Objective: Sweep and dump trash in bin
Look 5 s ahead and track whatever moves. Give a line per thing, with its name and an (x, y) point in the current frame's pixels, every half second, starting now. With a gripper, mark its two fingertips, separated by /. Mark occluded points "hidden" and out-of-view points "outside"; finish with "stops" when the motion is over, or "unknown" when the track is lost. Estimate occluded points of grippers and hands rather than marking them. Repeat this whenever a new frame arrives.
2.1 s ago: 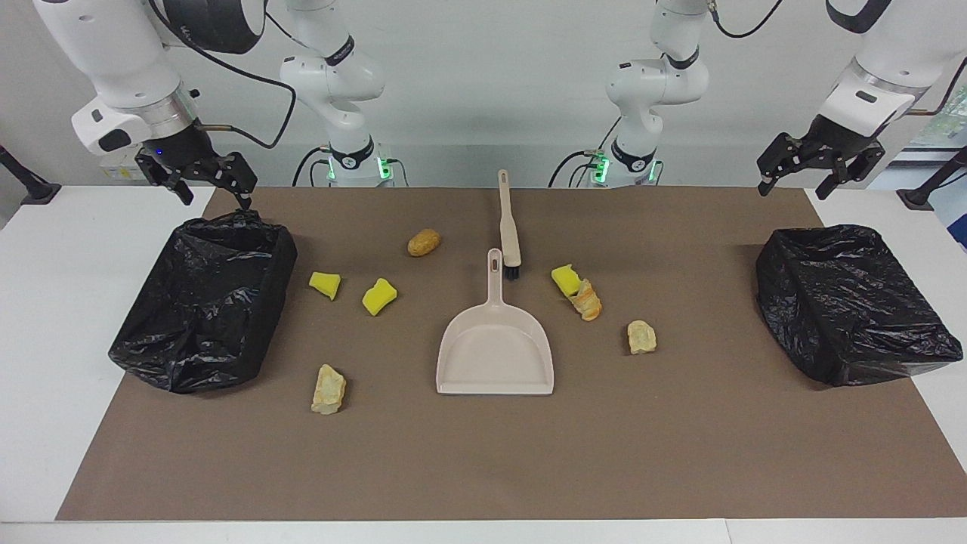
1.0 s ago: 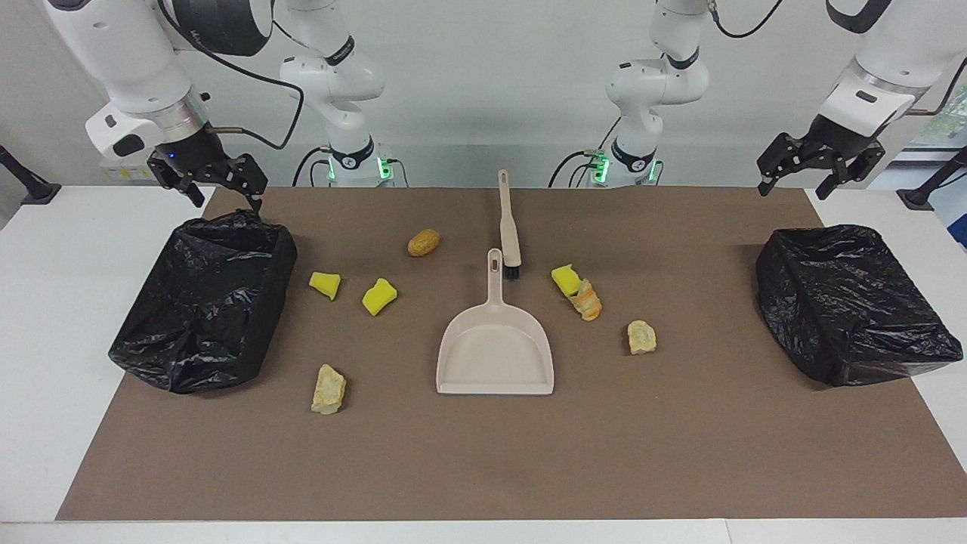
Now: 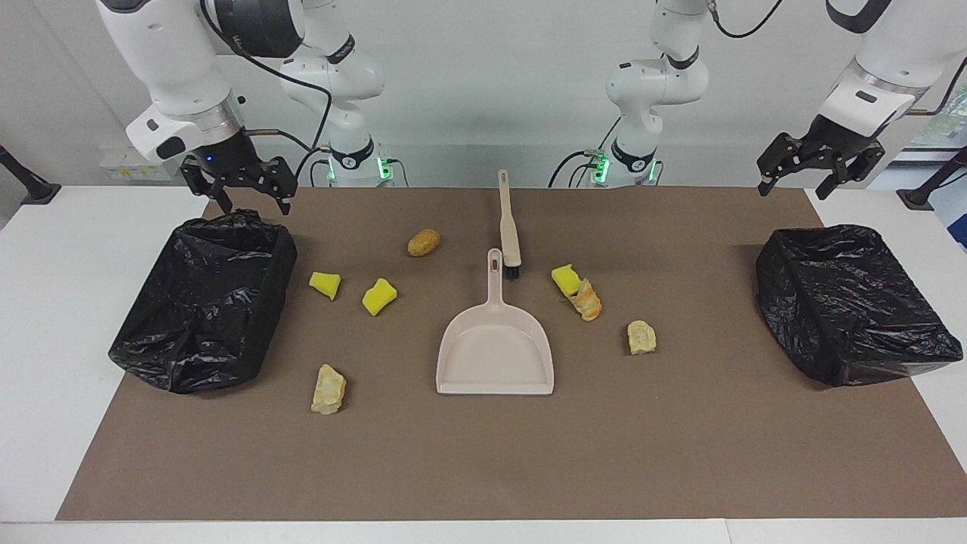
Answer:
robot's left gripper: (768, 191)/(821, 194) (768, 191)/(821, 194) (768, 191)/(821, 194) (768, 191)/(821, 194) (768, 191)/(821, 194) (768, 191)/(821, 194) (734, 190)/(788, 194) (637, 166)/(684, 173) (608, 168)/(653, 173) (605, 174)/(649, 179) (572, 180)/(612, 185)
robot's right gripper: (249, 212)/(302, 213) (254, 214)/(307, 215) (254, 214)/(307, 214) (321, 221)/(372, 221) (412, 240)/(459, 244) (456, 263)/(499, 270) (472, 276)/(512, 282) (473, 278)/(502, 281) (478, 280)/(499, 281) (479, 281)/(496, 282) (477, 284)/(491, 284)

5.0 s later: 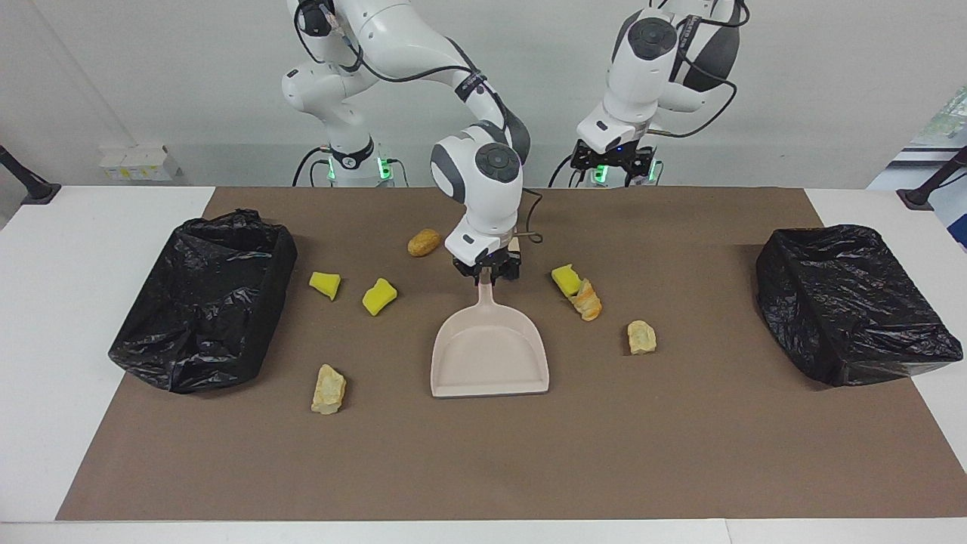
beige dustpan: (488, 343) (485, 349) (463, 352) (438, 338) (438, 329) (454, 312) (472, 294) (474, 283) (476, 275) (483, 268) (486, 264)
beige hand brush: (508, 227) (508, 227) (508, 227) (508, 231) (544, 240) (620, 273) (671, 304) (688, 334) (655, 316) (613, 290) (589, 280)
yellow sponge piece: (565, 280) (565, 280) (565, 280) (565, 280) (565, 280) (565, 280) (565, 280) (565, 280) (562, 278) (543, 269) (535, 258)
orange striped croissant: (586, 301) (586, 301) (586, 301) (586, 301) (586, 301) (586, 301) (586, 301) (586, 301) (583, 299) (564, 288) (548, 274)
small pale bread chunk: (641, 337) (641, 337) (641, 337) (641, 337) (641, 337) (641, 337) (641, 337) (639, 335) (625, 321) (590, 298) (568, 290)
robot's left gripper: (570, 180)/(611, 184) (518, 181)/(555, 184) (492, 199)/(526, 200) (505, 205)/(514, 205) (540, 206)/(551, 207) (624, 238)/(636, 239) (696, 290)/(709, 294) (693, 300)/(705, 305) (639, 261)/(650, 265) (604, 246)/(614, 248) (577, 238)/(588, 240)
robot's right gripper: (477, 284)/(491, 284) (440, 288)/(454, 286) (397, 282)/(411, 276) (376, 284)/(388, 275) (375, 285)/(386, 275) (393, 282)/(400, 270) (414, 274)/(418, 263) (414, 271)/(416, 260) (420, 267)/(421, 256) (426, 264)/(426, 253) (435, 264)/(435, 253)

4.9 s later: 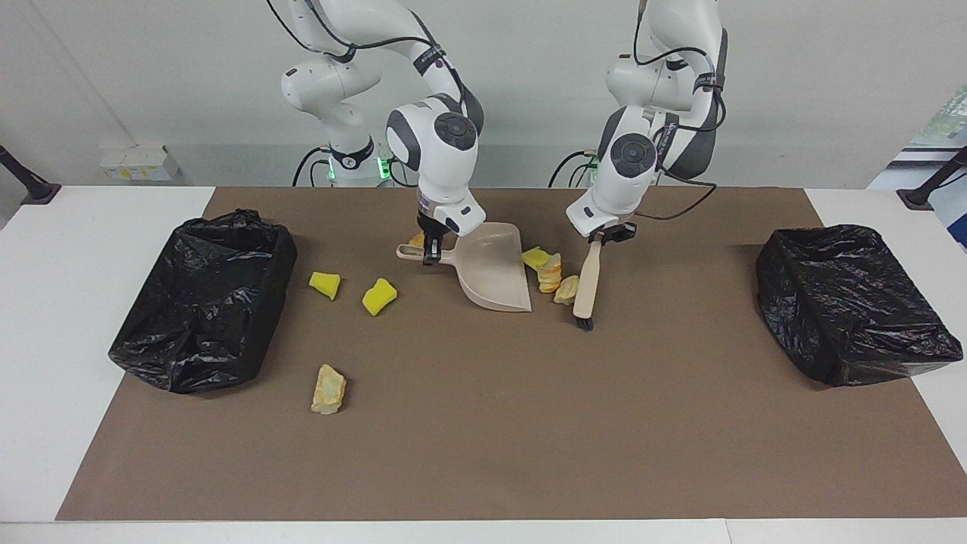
beige dustpan: (486, 264) (488, 264) (485, 272) (473, 279) (467, 284) (471, 290) (452, 290) (385, 284) (294, 281) (199, 262) (175, 266)
beige hand brush: (589, 280) (564, 273) (537, 263) (545, 260) (562, 263) (564, 264) (555, 256) (528, 232) (506, 216) stops
yellow sponge piece: (535, 258) (526, 257) (495, 262) (466, 269) (459, 273) (464, 280) (444, 280) (376, 275) (286, 270) (193, 250) (179, 258)
orange striped croissant: (548, 274) (525, 273) (488, 280) (463, 289) (456, 295) (460, 302) (440, 303) (373, 299) (281, 294) (184, 274) (166, 276)
small pale bread chunk: (568, 290) (544, 286) (512, 286) (502, 287) (499, 289) (494, 300) (473, 302) (407, 295) (316, 292) (222, 275) (203, 282)
robot's left gripper: (581, 239)/(592, 241) (541, 233)/(551, 234) (511, 218)/(522, 220) (544, 224)/(555, 225) (552, 224)/(563, 224) (553, 225)/(564, 225) (549, 221)/(560, 222) (515, 194)/(525, 193) (493, 186)/(503, 185) (491, 189)/(503, 188) (495, 200)/(530, 198)
robot's right gripper: (434, 264)/(434, 253) (436, 264)/(436, 253) (427, 268)/(428, 257) (409, 276)/(410, 265) (398, 279)/(400, 268) (401, 291)/(404, 280) (374, 289)/(378, 277) (312, 283)/(317, 270) (210, 276)/(217, 263) (108, 242)/(117, 230) (87, 238)/(97, 226)

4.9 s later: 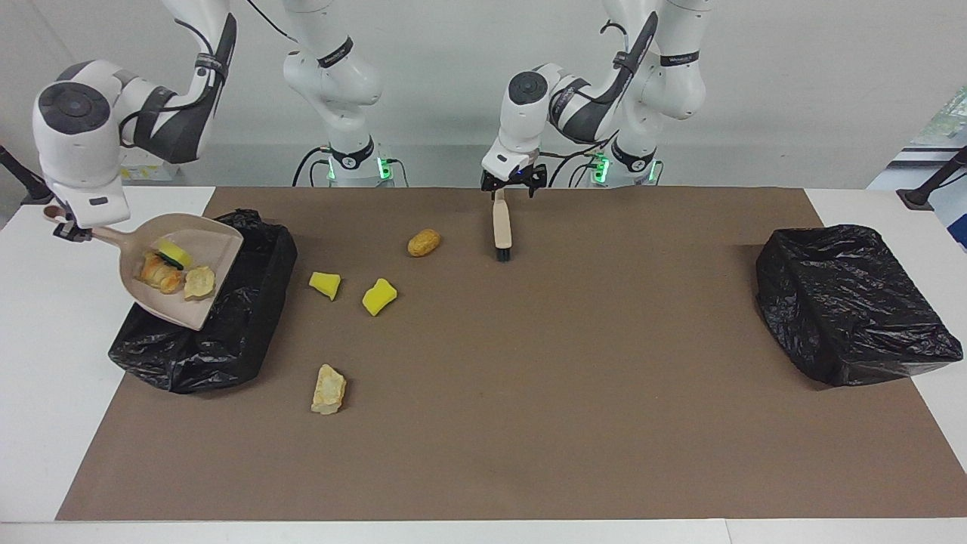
beige dustpan: (174, 266) (183, 266) (166, 245) (221, 252) (319, 276) (396, 303) (450, 313) (485, 330) (508, 363) stops
yellow sponge piece: (174, 255) (222, 276) (231, 287) hidden (219, 293) stops
orange striped croissant: (160, 274) (212, 296) (221, 310) stops
small pale bread chunk: (198, 281) (245, 290) (251, 294) hidden (251, 295) stops
robot's left gripper: (492, 198)/(526, 196) (558, 233)/(597, 232) (681, 241)/(726, 245) (756, 198)/(810, 202) (761, 205)/(816, 210) (758, 196)/(813, 201) stops
robot's right gripper: (83, 236)/(93, 223) (90, 234)/(98, 220) (68, 204)/(77, 191) (133, 216)/(144, 204) (269, 231)/(283, 222) (370, 242)/(385, 237) (445, 249)/(460, 248) (489, 285)/(503, 285) (496, 300)/(512, 300) (490, 261)/(532, 260) (484, 212)/(523, 209)

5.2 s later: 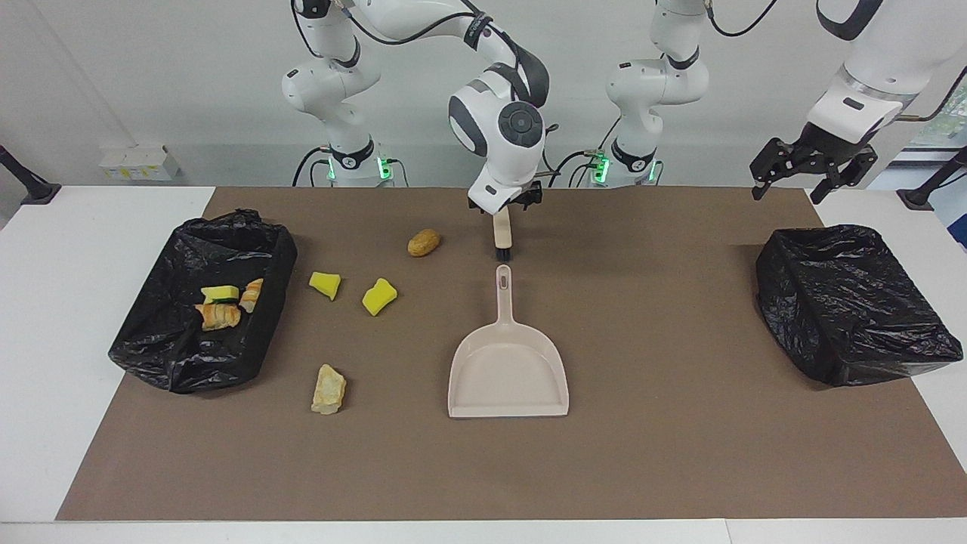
beige dustpan: (508, 363) (508, 363) (508, 363) (508, 363) (508, 363) (508, 363) (505, 363) (509, 365) (556, 338) (560, 312) (557, 288)
beige hand brush: (502, 212) (502, 212) (502, 212) (502, 212) (502, 212) (486, 207) (428, 195) (395, 205) (331, 257) (344, 266) (390, 265)
yellow and green sponge piece: (325, 284) (325, 284) (325, 284) (325, 284) (325, 284) (325, 284) (325, 284) (325, 284) (325, 284) (338, 283) (384, 284)
yellow sponge piece: (379, 296) (379, 296) (379, 296) (379, 296) (379, 296) (379, 296) (379, 296) (379, 296) (379, 296) (379, 296) (417, 294)
robot's left gripper: (761, 196)/(816, 199) (749, 195)/(803, 199) (639, 220)/(690, 229) (536, 265)/(582, 270) (494, 285)/(536, 290) (483, 292)/(523, 295) (496, 300)/(511, 301) (523, 298)/(537, 299) (590, 267)/(605, 273) (610, 244)/(620, 253) (614, 224)/(620, 235)
robot's right gripper: (484, 197)/(521, 194) (482, 191)/(518, 187) (480, 185)/(513, 180) (489, 181)/(510, 181) (494, 181)/(504, 181) (481, 171)/(491, 172) (427, 154)/(437, 156) (358, 183)/(368, 186) (326, 217)/(336, 221) (365, 225)/(375, 228) (430, 229)/(440, 229)

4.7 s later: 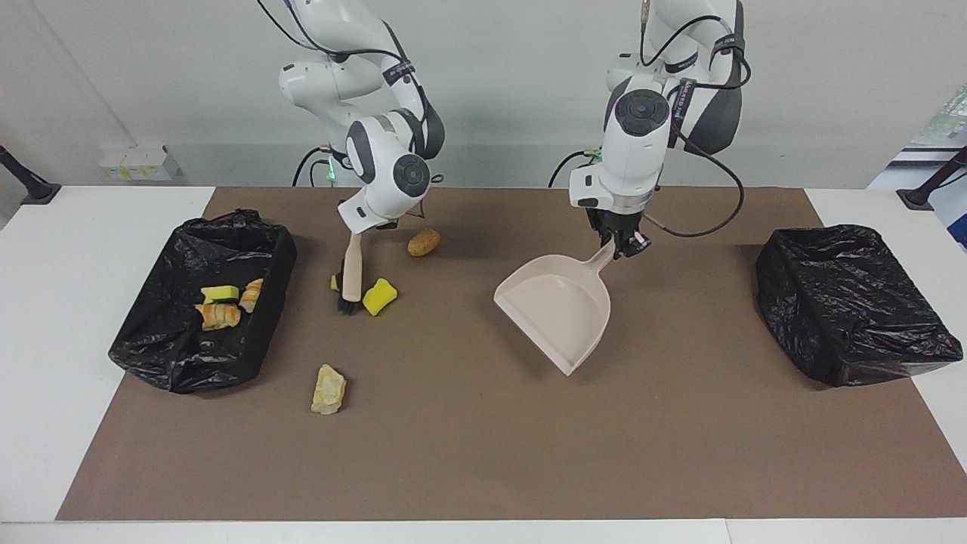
beige dustpan: (559, 304) (556, 281) (553, 258) (561, 267) (561, 270) (557, 271) (538, 266) stops
beige hand brush: (352, 266) (407, 264) (462, 263) (502, 236) (474, 226) (443, 218) (385, 210) (394, 221) (438, 234) (480, 240) (508, 241)
yellow and green sponge piece: (343, 283) (402, 285) (460, 287) (507, 265) (502, 259) (496, 254) (481, 248) (478, 246) (484, 246) (508, 244) (534, 244)
yellow sponge piece: (379, 296) (433, 292) (488, 289) (543, 274) (546, 278) (544, 280) (522, 274) (519, 270) (523, 267) (537, 263) (553, 264)
brown potato: (423, 242) (423, 242) (423, 242) (423, 242) (423, 242) (423, 242) (423, 242) (423, 242) (454, 247) (497, 264) (536, 286)
robot's left gripper: (612, 236)/(621, 246) (610, 221)/(616, 232) (610, 232)/(616, 242) (618, 236)/(625, 246) (617, 239)/(623, 250) (598, 246)/(602, 256) (588, 242)/(592, 253) (590, 238)/(595, 249) stops
robot's right gripper: (385, 227)/(395, 229) (444, 229)/(454, 230) (484, 211)/(493, 209) (502, 181)/(512, 177) (444, 177)/(454, 174) (388, 174)/(398, 174) (381, 166)/(390, 168) (412, 185)/(421, 188) (455, 199)/(464, 202) (505, 208)/(514, 208) (490, 202)/(500, 200)

